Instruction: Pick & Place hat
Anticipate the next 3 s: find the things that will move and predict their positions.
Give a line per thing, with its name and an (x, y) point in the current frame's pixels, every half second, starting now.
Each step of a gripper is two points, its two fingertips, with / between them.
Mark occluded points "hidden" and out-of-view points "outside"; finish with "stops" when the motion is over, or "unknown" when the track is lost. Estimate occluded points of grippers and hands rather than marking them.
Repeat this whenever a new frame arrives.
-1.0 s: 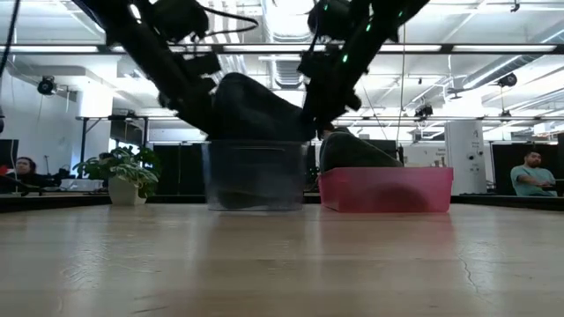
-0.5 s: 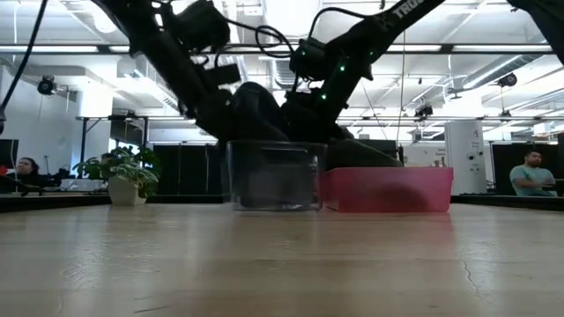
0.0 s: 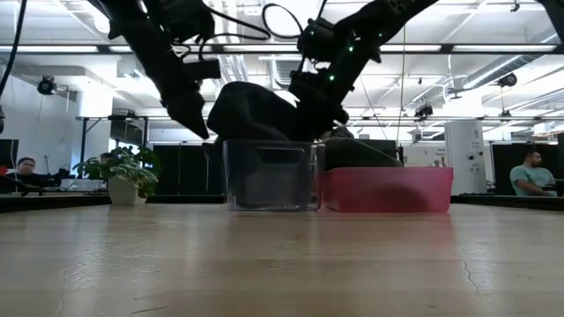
robot's left gripper: (204, 123)/(207, 128) (203, 79)/(209, 76) (196, 54)/(203, 43) (213, 18)/(216, 1) (211, 30)/(214, 13) (208, 32)/(211, 16) (207, 30)/(209, 14)
robot's right gripper: (293, 142)/(303, 145) (305, 92)/(310, 99) (378, 47)/(375, 65) outside outside/(444, 19) (453, 61)/(437, 88) (456, 88)/(442, 111)

